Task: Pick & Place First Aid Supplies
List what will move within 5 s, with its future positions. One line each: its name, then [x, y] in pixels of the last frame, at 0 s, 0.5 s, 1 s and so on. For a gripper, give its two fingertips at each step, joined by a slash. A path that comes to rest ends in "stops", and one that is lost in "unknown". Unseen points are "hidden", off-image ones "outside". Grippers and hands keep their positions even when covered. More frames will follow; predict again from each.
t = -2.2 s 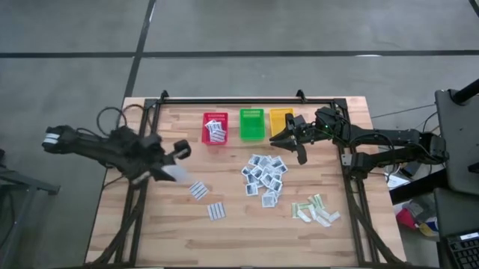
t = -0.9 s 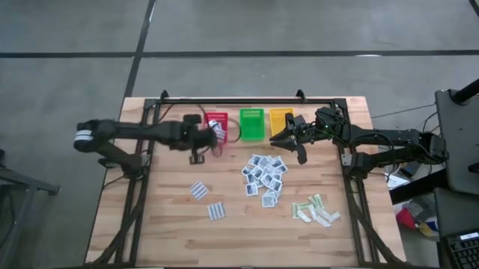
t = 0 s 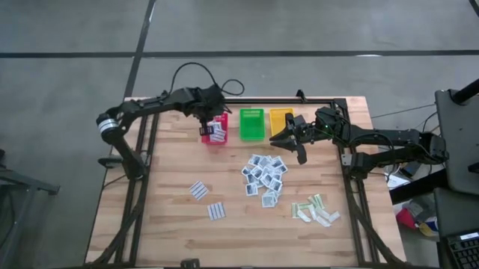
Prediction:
robot's left gripper: [209, 117]/[209, 117] [212, 130]/[212, 130] [210, 131]/[210, 131] [212, 132]/[213, 134] [216, 123]/[216, 130] [192, 145]/[195, 151] [186, 177]/[189, 183] [190, 189]/[193, 196] stops

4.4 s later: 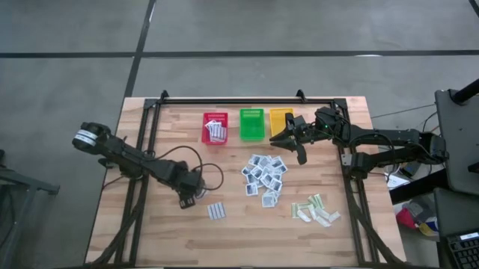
blue-striped white packet: [198, 191] [198, 191] [198, 191] [200, 190] [206, 183] [223, 174] [210, 191] [224, 165] [240, 151] [249, 142] [247, 141]
robot's left gripper: [189, 186]/[191, 193] [191, 186]/[192, 193] [192, 186]/[193, 191] [194, 188]/[194, 188] [200, 184]/[200, 184] [218, 171]/[218, 171] [215, 184]/[215, 184] [218, 164]/[218, 164] [234, 136]/[234, 136] [240, 134]/[240, 134] [233, 134]/[233, 134]
robot's right gripper: [270, 143]/[269, 140] [270, 144]/[269, 140] [270, 143]/[269, 140] [270, 144]/[269, 140] [270, 143]/[269, 141] [270, 143]/[269, 140] [270, 143]/[269, 141] [270, 144]/[269, 142] [262, 145]/[261, 141] [253, 146]/[252, 138] [250, 148]/[249, 140]

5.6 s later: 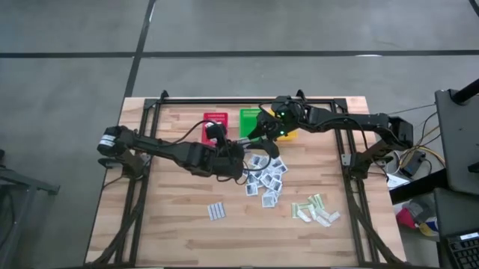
blue-striped white packet: [242, 142] [244, 141] [234, 139] hidden hidden hidden hidden [216, 158] [216, 158] [217, 157] [212, 156]
robot's left gripper: [235, 141]/[235, 141] [237, 141]/[237, 141] [230, 138]/[230, 139] [219, 134]/[220, 135] [212, 147]/[212, 148] [214, 152]/[217, 156] [209, 157]/[213, 164] [209, 158]/[213, 164] [208, 166]/[210, 169] [214, 171]/[214, 171] [226, 166]/[226, 166]
robot's right gripper: [247, 148]/[246, 140] [246, 144]/[246, 141] [247, 144]/[247, 144] [245, 142]/[245, 142] [247, 143]/[247, 143] [251, 142]/[251, 142] [254, 140]/[254, 140] stops

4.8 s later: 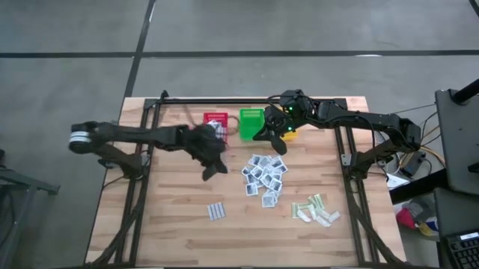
blue-striped white packet: [219, 157] [204, 156] hidden hidden hidden [218, 132] stops
robot's left gripper: [227, 172]/[227, 172] [204, 163]/[204, 163] [222, 171]/[222, 171] [207, 120]/[207, 120] [213, 121]/[213, 121] [214, 133]/[214, 133] [211, 130]/[214, 134] [207, 149]/[210, 154] [209, 192]/[210, 198] [206, 196]/[207, 203] [209, 203]/[209, 210]

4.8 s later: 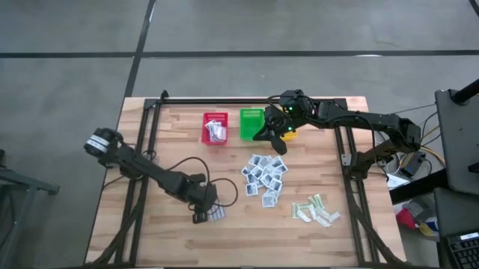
blue-striped white packet: [216, 211] [217, 211] [217, 211] [219, 208] [223, 192] [222, 194] [228, 180] [233, 167] [238, 154] [235, 151] [234, 150]
robot's left gripper: [209, 201]/[209, 207] [209, 205]/[209, 212] [209, 206]/[209, 209] [212, 208]/[212, 208] [216, 187]/[216, 187] [218, 187]/[218, 187] [223, 157]/[223, 157] [229, 149]/[229, 149] [227, 148]/[227, 148] stops
robot's right gripper: [253, 139]/[253, 139] [253, 139]/[253, 139] [253, 139]/[253, 139] [253, 139]/[253, 139] [257, 149]/[257, 149] [263, 159]/[263, 159] [255, 159]/[254, 158] [250, 157]/[247, 150] [244, 155]/[242, 147] [242, 153]/[241, 145] [238, 152]/[237, 145]

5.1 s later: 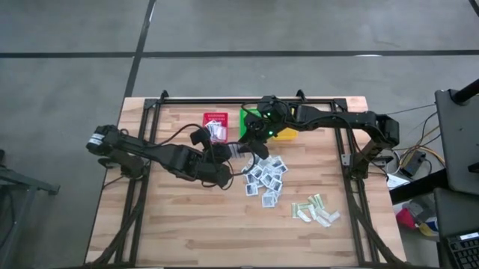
blue-striped white packet: [234, 150] [236, 150] [232, 145] [223, 136] [215, 128] [211, 125] [212, 126] stops
robot's left gripper: [225, 145]/[225, 145] [225, 146]/[225, 146] [224, 146]/[225, 147] [198, 133]/[202, 139] [181, 135]/[186, 140] [182, 145]/[185, 150] [185, 148]/[188, 153] stops
robot's right gripper: [237, 151]/[237, 145] [237, 148]/[237, 148] [238, 147]/[238, 147] [236, 148]/[236, 148] [213, 129]/[213, 129] [219, 124]/[219, 124] [214, 121]/[214, 121] [213, 124]/[213, 124] [214, 127]/[214, 127] [213, 128]/[214, 124] [233, 118]/[235, 113]

